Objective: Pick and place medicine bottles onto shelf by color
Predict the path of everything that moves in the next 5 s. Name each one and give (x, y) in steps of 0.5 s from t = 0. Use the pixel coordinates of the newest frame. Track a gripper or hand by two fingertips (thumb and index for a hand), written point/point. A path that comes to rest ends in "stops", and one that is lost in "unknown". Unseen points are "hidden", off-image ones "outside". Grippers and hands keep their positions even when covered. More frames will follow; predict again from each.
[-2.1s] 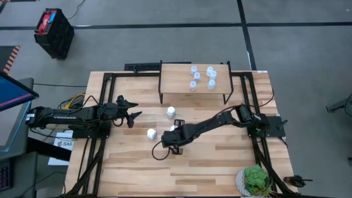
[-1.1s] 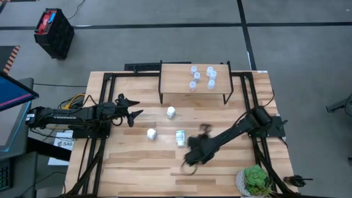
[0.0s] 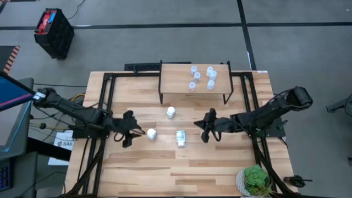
white medicine bottle with blue label: (152, 134) (152, 134) (152, 134) (152, 134) (152, 134) (152, 133) (164, 89) (170, 60) (171, 65) (174, 66) (176, 67)
human hand: outside outside outside outside outside outside outside (137, 195)/(149, 184) (143, 190)/(155, 178) (148, 189)/(159, 178) (150, 188)/(162, 177)
robot's left gripper: (142, 129)/(142, 135) (145, 134)/(145, 136) (146, 131)/(148, 139) (150, 130)/(155, 140) (155, 128)/(158, 136) (154, 130)/(156, 135) (167, 85)/(168, 91) (174, 57)/(174, 62) (175, 65)/(174, 70) (174, 65)/(174, 71) (178, 63)/(177, 71)

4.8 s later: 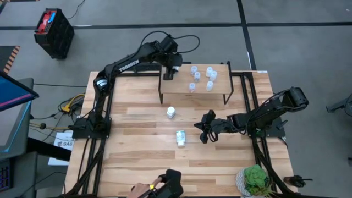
robot's left gripper: (178, 64)/(177, 71) (179, 59)/(179, 68) (175, 64)/(175, 74) (168, 83)/(166, 92) (153, 99)/(152, 109) (153, 104)/(155, 114) (160, 104)/(165, 112) (166, 109)/(171, 117) (167, 107)/(173, 115) stops

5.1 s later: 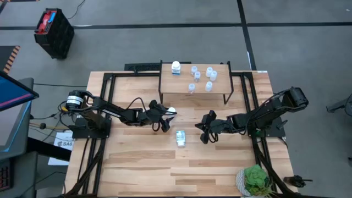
white medicine bottle with blue label: (171, 113) (170, 112) (170, 111) (171, 112) (172, 112) (171, 94) (176, 79) (175, 79) stops
robot's left gripper: (169, 109)/(174, 116) (166, 105)/(171, 113) (168, 106)/(173, 114) (172, 105)/(177, 113) (175, 116)/(176, 120) (170, 89)/(171, 93) (176, 75)/(177, 80) (175, 75)/(175, 80) (175, 71)/(175, 80) (179, 68)/(180, 77) (184, 79)/(183, 89)

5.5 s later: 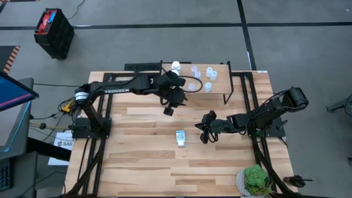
robot's left gripper: (187, 100)/(186, 104) (192, 100)/(191, 101) (193, 90)/(193, 91) (193, 85)/(193, 86) (183, 100)/(182, 103) (160, 111)/(157, 116) (153, 106)/(151, 111) (153, 100)/(151, 105) (153, 100)/(152, 104) (153, 100)/(151, 104) (160, 113)/(158, 117)
robot's right gripper: (195, 125)/(195, 125) (195, 125)/(195, 125) (195, 125)/(195, 125) (195, 125)/(195, 125) (195, 125)/(195, 125) (194, 120)/(194, 119) (202, 100)/(203, 100) (202, 94)/(203, 94) (206, 88)/(206, 88) (202, 89)/(202, 89) (200, 123)/(200, 122)

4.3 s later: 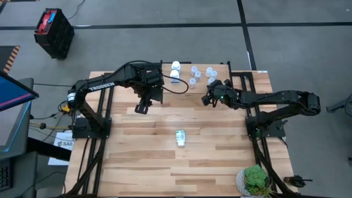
white medicine bottle with blue label: (180, 138) (180, 138) (180, 138) (180, 138) (181, 138) (183, 138) (183, 137) (183, 133) (178, 123) (168, 102) hidden
robot's left gripper: (153, 100)/(152, 104) (154, 105)/(153, 109) (169, 125)/(167, 129) (174, 126)/(173, 131) (180, 132)/(180, 132) (182, 132)/(182, 132) (183, 129)/(183, 129) (180, 126)/(180, 126) (177, 126)/(177, 126) (173, 124)/(173, 124) (165, 125)/(165, 125)
robot's right gripper: (207, 86)/(207, 86) (196, 108)/(196, 107) (199, 136)/(199, 135) (192, 142)/(192, 142) (196, 147)/(196, 147) (197, 148)/(197, 147) (197, 148)/(197, 147) (197, 148)/(197, 147) (198, 150)/(198, 149) stops

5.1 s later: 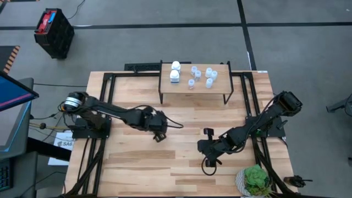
robot's left gripper: (161, 123)/(161, 123) (144, 106)/(145, 106) (146, 90)/(146, 90) (156, 84)/(156, 84) (165, 82)/(165, 82) (165, 80)/(165, 80) (166, 82)/(166, 82) (166, 91)/(166, 91) (161, 83)/(161, 83) (151, 70)/(151, 70) (157, 75)/(157, 75)
robot's right gripper: (199, 150)/(199, 150) (199, 150)/(199, 149) (197, 143)/(197, 143) (198, 143)/(198, 142) (198, 143)/(198, 143) (198, 143)/(198, 143) stops

